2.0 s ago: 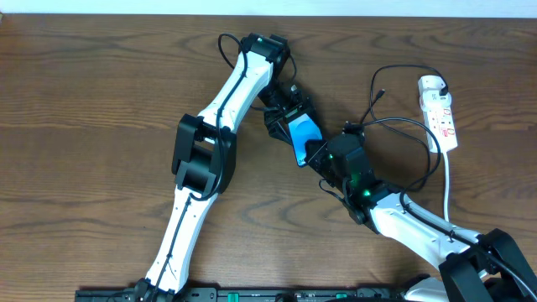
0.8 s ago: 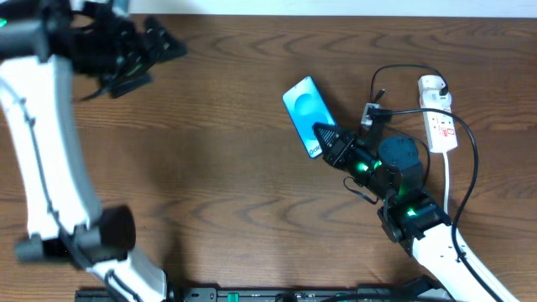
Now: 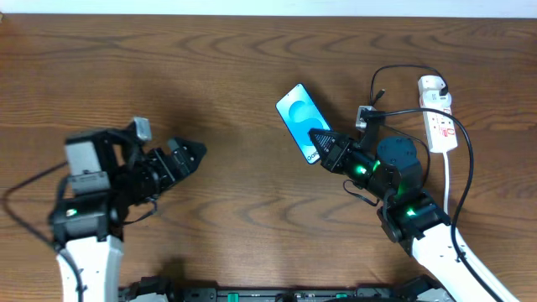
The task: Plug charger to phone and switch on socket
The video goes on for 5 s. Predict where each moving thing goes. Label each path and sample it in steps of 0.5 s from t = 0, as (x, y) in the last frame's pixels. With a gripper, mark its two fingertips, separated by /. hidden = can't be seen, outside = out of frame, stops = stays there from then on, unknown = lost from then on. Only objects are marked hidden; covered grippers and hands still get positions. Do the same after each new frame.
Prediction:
blue-screen smartphone: (305, 123) (300, 133) (268, 131) (256, 142) (246, 150) (246, 143) (247, 138) (242, 141) (237, 147) (242, 145) (256, 132)
robot's left gripper: (176, 167)/(203, 148) (210, 175)/(223, 147) (233, 154)/(244, 131) (236, 148)/(241, 129) (244, 145)/(245, 136) (243, 137)/(244, 133) (243, 127)/(243, 123) (243, 126)/(243, 125) (232, 140)/(232, 139) (237, 137)/(237, 136) (255, 122)/(255, 120)
robot's right gripper: (312, 133)/(312, 133) (306, 141)/(306, 141) (276, 137)/(276, 137) (260, 149)/(260, 149) (251, 157)/(251, 157) (253, 152)/(253, 152) (254, 144)/(254, 146) (255, 144)/(256, 154) (254, 148)/(269, 156) (266, 144)/(290, 144) (300, 130)/(325, 131)

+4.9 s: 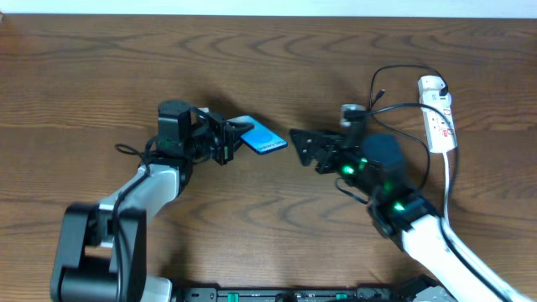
blue-screen smartphone: (254, 134) (263, 125) (265, 127) stops
black charger cable: (396, 130) (396, 130) (396, 130) (396, 130) (396, 130) (394, 132) (389, 135) stops
robot's left gripper: (251, 127)/(252, 125) (262, 116)/(262, 114) (264, 118)/(264, 117) stops
robot's right gripper: (291, 132)/(315, 133) (328, 131)/(361, 139) (333, 109)/(376, 121) (322, 110)/(365, 115) (342, 123)/(372, 133) (349, 125)/(361, 130) (331, 145)/(336, 145) (310, 161)/(338, 158) (318, 131)/(342, 134) (329, 125)/(343, 127) (331, 124)/(341, 126)

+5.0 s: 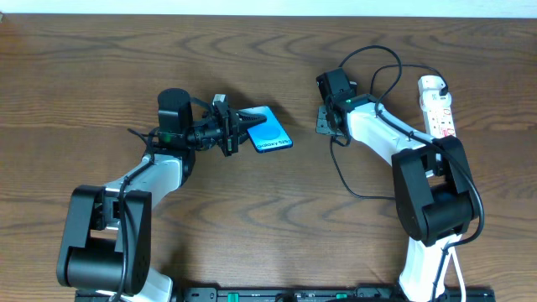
blue-screen smartphone: (265, 129) (265, 129) (265, 130) (266, 131) (266, 131) (266, 132) (265, 124) (264, 113) (263, 108) stops
black charger cable: (386, 137) (386, 137) (386, 137) (386, 140) (385, 145) (380, 153) (373, 159) (367, 159) (365, 157) stops
robot's left gripper: (265, 119)/(265, 118) (265, 119)/(265, 118) (265, 120)/(265, 118) (265, 120)/(265, 119) (266, 121)/(266, 120) (267, 123)/(267, 122) (267, 106)/(267, 106) (265, 99)/(265, 99) (260, 90)/(260, 89) stops
robot's right gripper: (331, 124)/(341, 126) (332, 123)/(340, 124) (336, 123)/(337, 123) (336, 123)/(336, 123) (339, 132)/(339, 132) (339, 148)/(339, 148) (315, 186)/(315, 186) (296, 180)/(296, 180) (290, 176)/(290, 176) (287, 170)/(287, 170) (286, 166)/(286, 166)

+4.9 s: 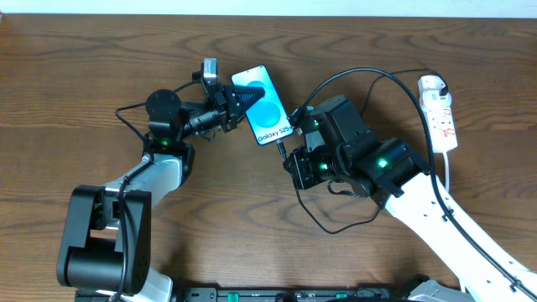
blue-screen smartphone: (263, 105) (263, 105) (263, 105) (263, 105) (263, 106) (264, 108) (264, 109) (263, 108) (262, 108) (258, 103) (253, 96)
robot's right gripper: (286, 166)/(286, 166) (286, 166)/(286, 166) (285, 166)/(285, 166) (284, 165)/(284, 165) (279, 168)/(279, 168) (285, 170)/(285, 170) (283, 169)/(283, 169) (281, 164)/(281, 164) (278, 161)/(278, 161) (276, 157)/(276, 157) (271, 147)/(271, 147)

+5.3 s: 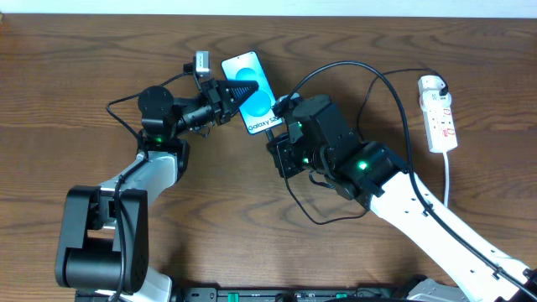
blue-screen smartphone: (252, 92) (264, 106) (264, 107) (264, 107) (262, 105) (259, 102) (262, 97) (304, 98) (303, 116) (308, 126) (316, 132)
black charger cable: (358, 149) (362, 155) (362, 155) (362, 155) (361, 154) (361, 153) (362, 152) (372, 155) (372, 158) (374, 161) (377, 164)
robot's left gripper: (257, 84)/(257, 84) (269, 98)/(270, 98) (270, 99)/(270, 99) (270, 99)/(270, 99) (270, 99)/(270, 99) (266, 95)/(266, 95) (266, 89)/(266, 89) (309, 91)/(310, 90) (312, 109)/(312, 108) (311, 127)/(312, 127) (319, 128)/(320, 128)
robot's right gripper: (269, 146)/(272, 144) (294, 138)/(319, 131) (286, 160)/(311, 149) (275, 171)/(287, 165) (276, 159)/(276, 159) (272, 152)/(272, 152) (276, 154)/(313, 140) (375, 136)/(432, 135) (382, 138)/(440, 139) (382, 137)/(440, 137) (378, 135)/(435, 135)

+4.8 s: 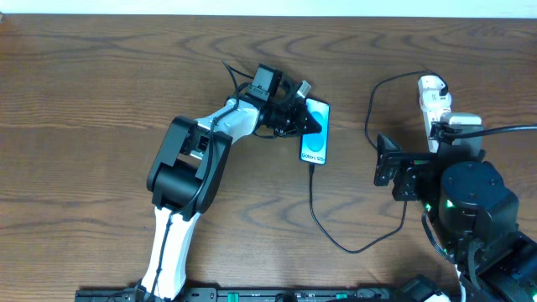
robot's left gripper: (320, 129)/(321, 129) (326, 133)/(327, 133) (324, 134)/(329, 133) (321, 135)/(332, 132) (314, 133)/(331, 129) (309, 131)/(328, 127) (304, 132)/(324, 128) (301, 130)/(322, 126) (279, 122)/(299, 116) (218, 72)/(242, 65) (151, 113)/(182, 104)
robot's right gripper: (381, 136)/(438, 136) (373, 133)/(430, 133) (373, 134)/(430, 134) (373, 134)/(430, 134) (373, 134)/(430, 134) (373, 134)/(430, 134) (373, 134)/(430, 134) (361, 140)/(416, 137) (358, 142)/(412, 138) (337, 139)/(388, 134) (316, 139)/(362, 135)

